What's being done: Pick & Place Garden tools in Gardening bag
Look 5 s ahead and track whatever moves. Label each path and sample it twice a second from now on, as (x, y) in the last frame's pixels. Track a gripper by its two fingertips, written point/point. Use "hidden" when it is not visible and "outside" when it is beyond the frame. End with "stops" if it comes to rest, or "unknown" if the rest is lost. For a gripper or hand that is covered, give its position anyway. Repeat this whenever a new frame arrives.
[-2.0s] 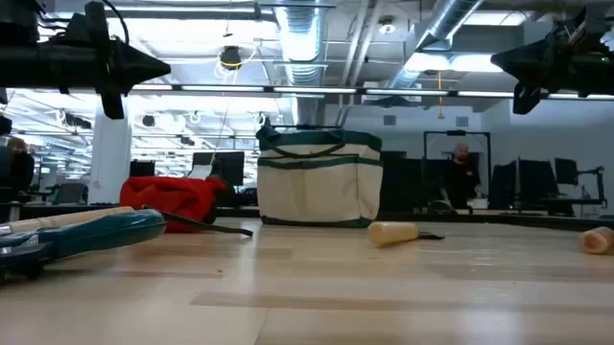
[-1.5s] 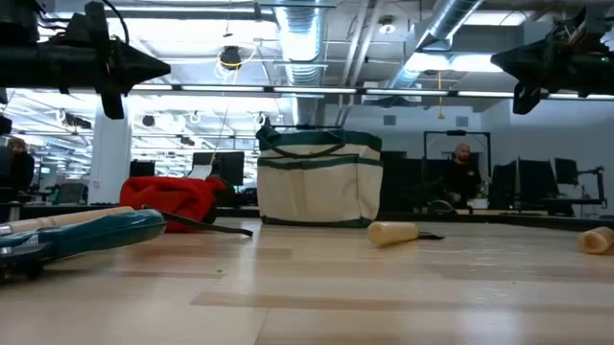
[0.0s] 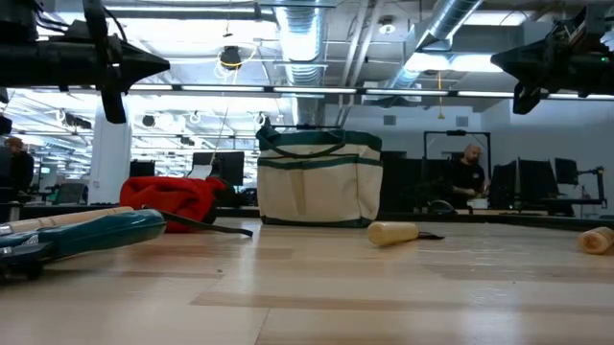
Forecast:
red gardening gloves: (174, 204) (174, 204) (174, 204) (174, 204) (174, 204) (178, 204) (197, 159) (260, 42) (302, 64) (334, 113) (342, 130)
robot's left gripper: (170, 66)/(170, 66) (161, 22)/(156, 9) (227, 31)/outside (196, 145)/(214, 125) (171, 184)/(195, 174) (178, 218)/(203, 212) (211, 162)/(214, 160) (273, 1)/outside (331, 80)/(332, 80) (336, 112)/(338, 113) (330, 113)/(338, 117)

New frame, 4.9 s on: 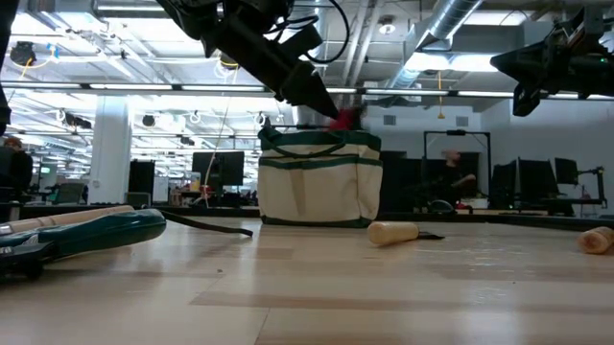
wooden-handled metal trowel: (53, 223) (53, 223) (53, 223) (53, 223) (53, 223) (50, 221) (91, 192) (198, 125) (271, 98) (272, 119) (284, 111)
robot's left gripper: (331, 113)/(338, 116) (291, 35)/(301, 16) (172, 77)/(179, 44) (99, 167)/(116, 160) (69, 196)/(87, 201) (50, 239)/(66, 243) (142, 173)/(146, 171) (240, 41)/(243, 39) (270, 71)/(274, 70) (273, 94)/(277, 94) (285, 87)/(289, 86)

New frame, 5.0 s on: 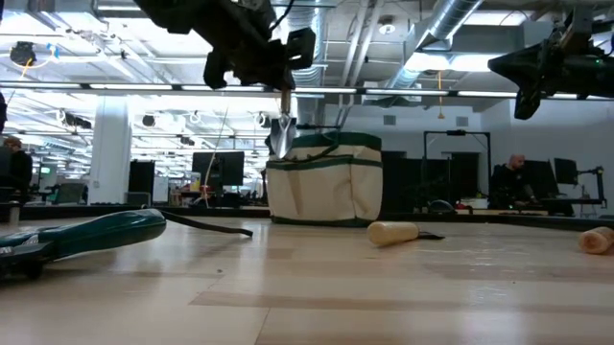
wooden-handled metal trowel: (284, 111) (290, 112) (284, 128) (277, 142) stops
robot's left gripper: (285, 87)/(289, 86) (290, 86)/(293, 85) (284, 99)/(287, 99) (277, 113)/(280, 112) (284, 114)/(296, 112) (268, 63)/(285, 56) outside outside outside outside (128, 9)/(128, 9)
robot's right gripper: (486, 63)/(486, 63) (486, 63)/(486, 63) (486, 63)/(486, 63) (486, 63)/(486, 63) (486, 63)/(486, 63) (486, 63)/(486, 63) (487, 64)/(487, 64) (488, 65)/(488, 65) (474, 23)/(474, 23) (444, 93)/(444, 93) (400, 81)/(397, 84)

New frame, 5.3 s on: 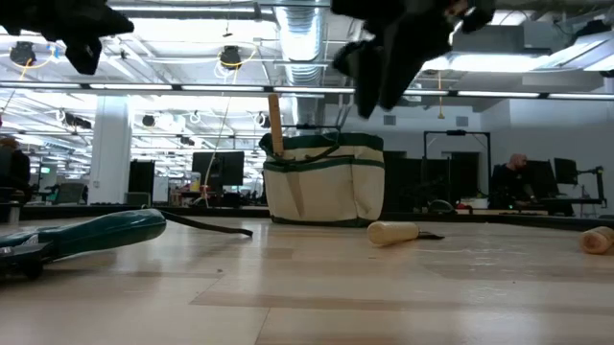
wooden-handled metal trowel: (404, 233) (404, 233) (405, 233) (399, 217) (348, 115) (326, 48) (329, 55) (318, 88) (322, 111) (321, 128) (314, 140)
robot's left gripper: (135, 29)/(135, 29) (145, 49)/(145, 49) (150, 68)/(150, 68) stops
robot's right gripper: (384, 114)/(361, 121) (400, 198)/(368, 198) (406, 231)/(373, 228) (383, 247)/(375, 246) (288, 70)/(289, 74) (316, 11)/(320, 13) (293, 13)/(299, 16) (308, 55)/(315, 55) (314, 76)/(320, 76) (310, 92)/(318, 92) (302, 95)/(330, 92)

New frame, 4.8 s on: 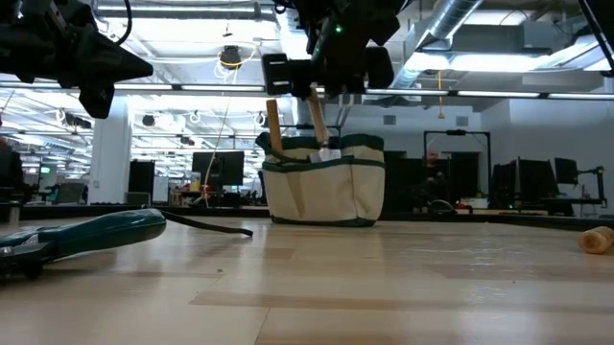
wooden-handled metal trowel: (277, 149) (275, 151) (275, 151) (262, 160) (261, 216) (264, 217) (264, 217) (264, 217) (265, 212) (259, 185) (252, 166)
wooden-handled metal trowel: (321, 134) (304, 149) (303, 150) (288, 168) (289, 222) (311, 219) (311, 219) (311, 219) (311, 221) (297, 202) (278, 183)
beige and green gardening bag: (324, 179) (323, 179) (323, 179) (316, 178) (299, 185) (300, 183) (300, 183) (301, 183) (309, 179) (311, 176) (305, 176)
robot's left gripper: (153, 71)/(153, 71) (153, 71)/(153, 71) (153, 71)/(153, 71) (154, 70)/(154, 70) (157, 77)/(157, 77) (181, 78)/(181, 78) (192, 85)/(193, 80) (192, 82)/(193, 72) (193, 76)/(193, 66) stops
robot's right gripper: (303, 99)/(327, 97) (310, 42)/(337, 43) (382, 103)/(395, 98) (364, 142)/(365, 143) (352, 125)/(353, 126) (339, 103)/(340, 103) (298, 106)/(294, 98) (284, 169)/(279, 143) (302, 163)/(302, 163) (296, 163)/(296, 163) (307, 162)/(307, 162)

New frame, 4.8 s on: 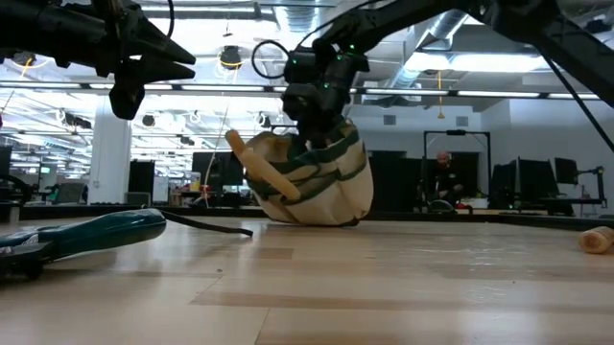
wooden-handled metal trowel: (254, 169) (249, 162) (243, 156) (240, 153) (242, 155) (244, 156) stops
wooden-handled metal trowel: (284, 187) (269, 178) (254, 170) (245, 164) stops
beige and green gardening bag: (309, 175) (300, 176) (291, 176) stops
robot's right gripper: (302, 163)/(302, 163) (306, 171)/(306, 171) (295, 175)/(295, 175) (279, 163)/(279, 163) (292, 182)/(292, 183) (295, 173)/(306, 185) (324, 145)/(340, 160) (360, 90)/(369, 102) (454, 116)/(462, 130) (510, 160)/(519, 166) (557, 178)/(586, 183)

